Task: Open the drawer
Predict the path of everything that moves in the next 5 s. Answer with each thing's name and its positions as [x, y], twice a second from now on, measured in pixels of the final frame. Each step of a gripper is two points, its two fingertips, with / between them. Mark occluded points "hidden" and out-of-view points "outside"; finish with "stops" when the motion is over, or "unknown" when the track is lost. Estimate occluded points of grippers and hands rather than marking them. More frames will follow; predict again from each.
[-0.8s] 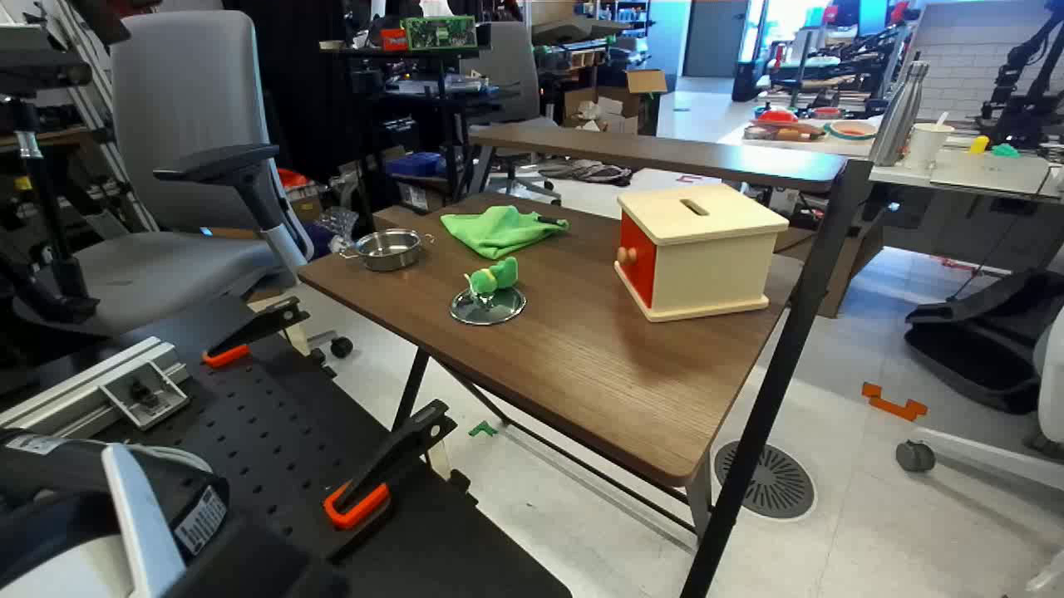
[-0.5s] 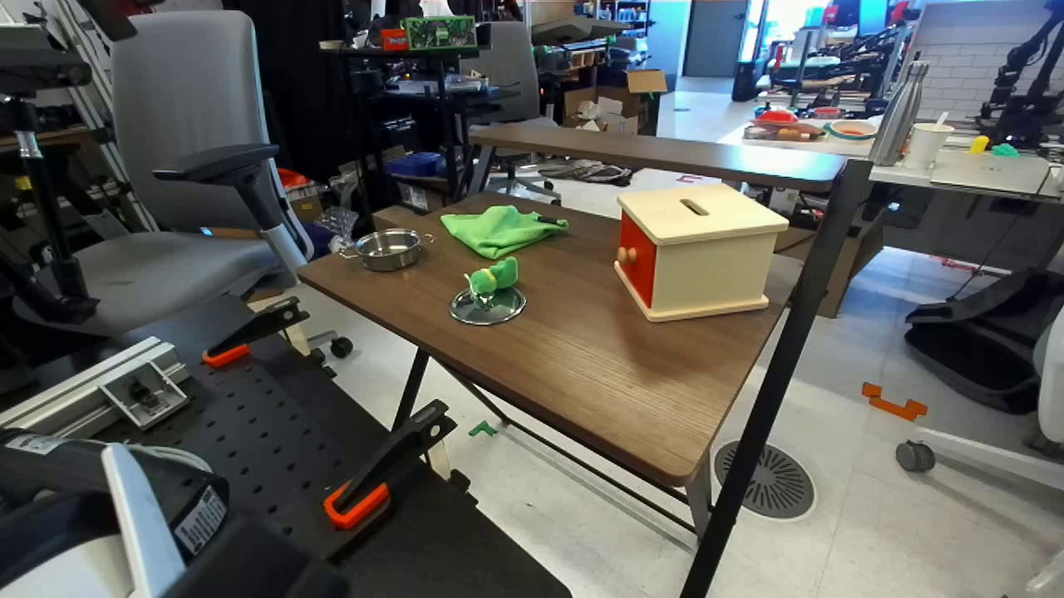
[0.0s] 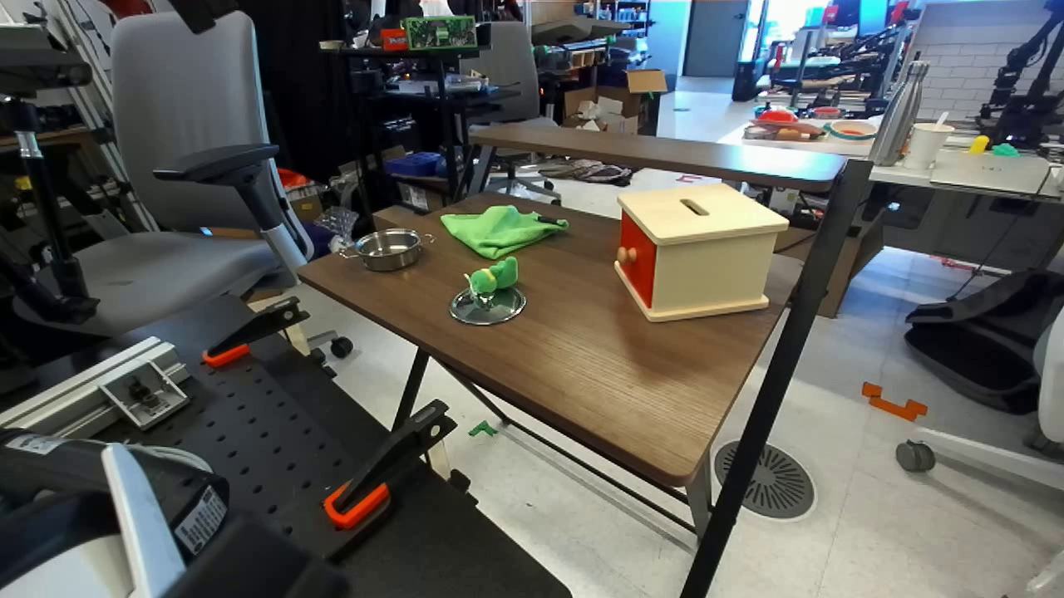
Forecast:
gripper: [224, 9]/[205, 26] [329, 29]/[306, 28] [454, 96]/[431, 81] [520, 174]/[501, 153] [544, 221]/[528, 196] [578, 237]/[564, 210] [605, 251]/[596, 222] [615, 266]/[611, 237] [614, 253]/[613, 236] [622, 249]/[618, 237] [616, 271]/[599, 250]

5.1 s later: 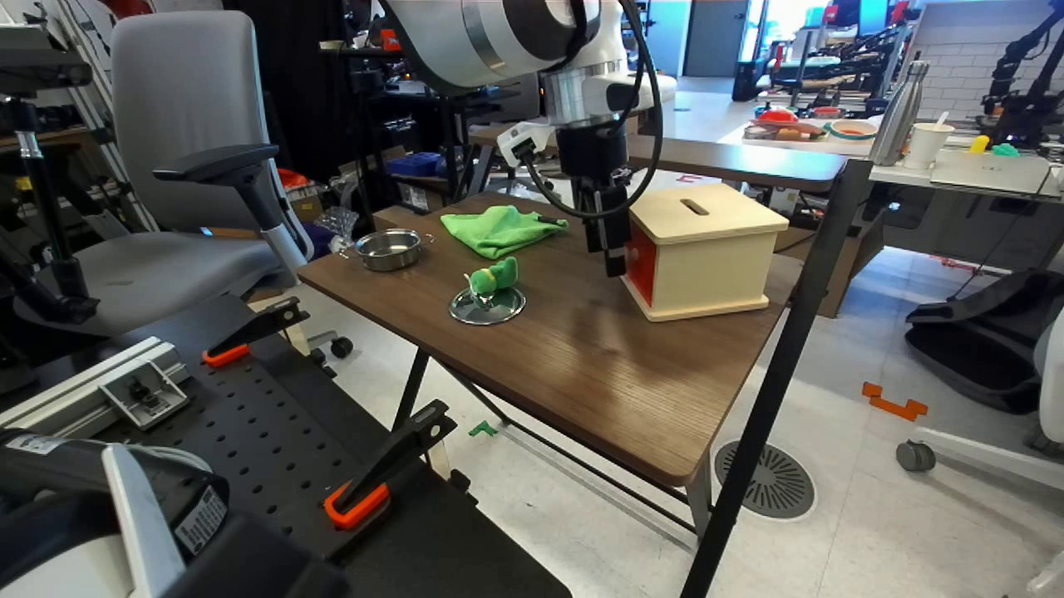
red-fronted wooden drawer: [662, 256] [662, 256] [662, 256] [662, 256] [646, 259] [633, 261] [629, 261] [629, 261] [624, 261] stops
gripper: [617, 275]/[598, 253] [628, 275]/[608, 253] [632, 264]/[622, 251] [632, 266]/[627, 259] [611, 269]/[604, 262] [589, 270]/[581, 262] [588, 269]/[581, 260] [586, 271]/[578, 262] [577, 271]/[571, 263] [570, 275]/[563, 266] [501, 307]/[482, 287]

